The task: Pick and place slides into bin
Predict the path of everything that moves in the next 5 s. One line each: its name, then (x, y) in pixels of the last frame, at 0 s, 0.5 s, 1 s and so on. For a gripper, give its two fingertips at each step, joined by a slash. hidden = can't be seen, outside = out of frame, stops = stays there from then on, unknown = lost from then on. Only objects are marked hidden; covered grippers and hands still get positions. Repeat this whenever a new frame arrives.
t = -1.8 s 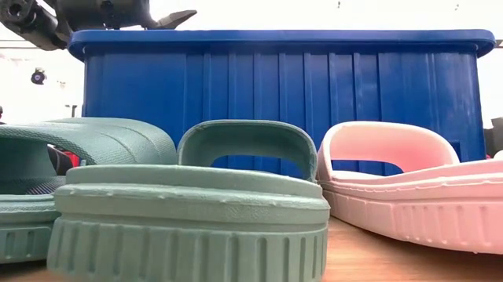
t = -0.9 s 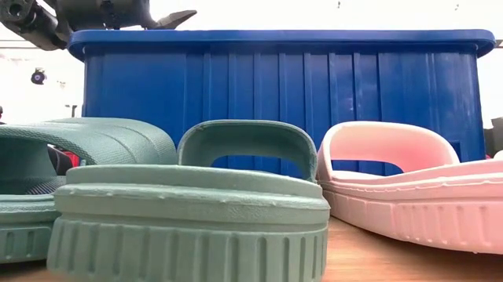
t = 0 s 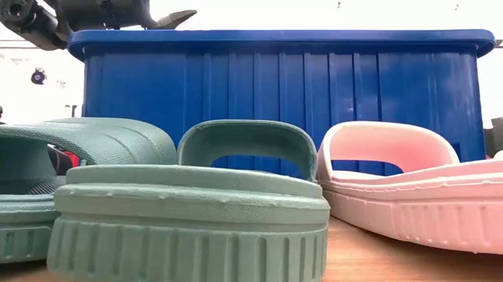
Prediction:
left gripper: (196, 12)/(192, 11) (197, 10)/(193, 9) (197, 10)/(193, 9) (196, 8)/(192, 8) (194, 4)/(190, 3) (192, 5)/(188, 3) (191, 7)/(187, 5) (191, 8)/(187, 7) (187, 4)/(183, 3) (185, 1)/(181, 0) (185, 1)/(181, 0)
right gripper: outside outside outside outside outside (281, 28)/(286, 28) (286, 47)/(294, 47) (290, 82)/(302, 82) (299, 101)/(310, 101) (305, 115)/(319, 115) (309, 128)/(325, 128)

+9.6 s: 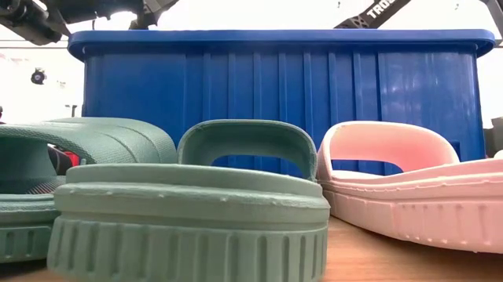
right gripper: (316, 133)/(332, 133) (318, 134)/(334, 134) (320, 136)/(336, 136) (322, 137)/(338, 137) (322, 131)/(338, 131) (329, 108)/(345, 108) outside outside outside outside outside

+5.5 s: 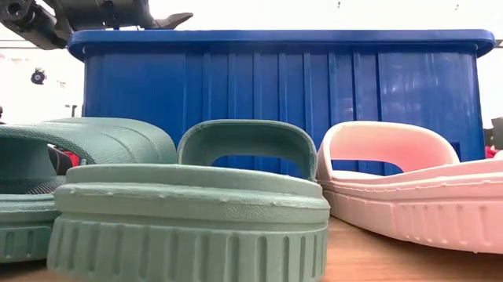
pink slide sandal: (417, 188) (417, 188) (417, 188) (417, 188) (413, 144) (410, 100) (381, 68) (335, 43) (290, 19) hidden hidden

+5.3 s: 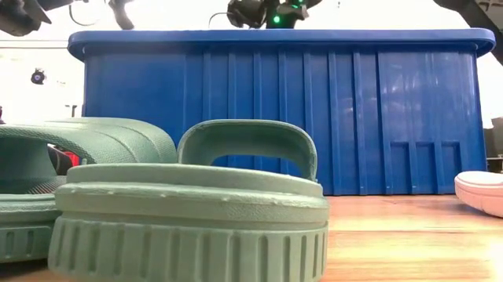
right gripper: (271, 94)/(283, 94) (273, 111)/(285, 111) (276, 129)/(288, 129) (282, 142)/(294, 142) (287, 149)/(299, 149) (285, 149)/(301, 149) (283, 149)/(303, 149) (281, 147)/(300, 147) (275, 125)/(295, 125) (287, 90)/(305, 90) outside

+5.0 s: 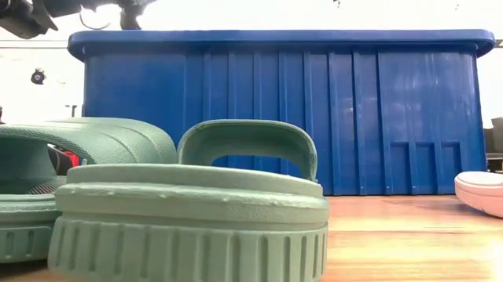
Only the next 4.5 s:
pink slide sandal: (487, 193) (487, 193) (487, 193) (487, 193) (487, 193) (487, 193) (487, 193) (487, 192) (487, 181) (493, 149)

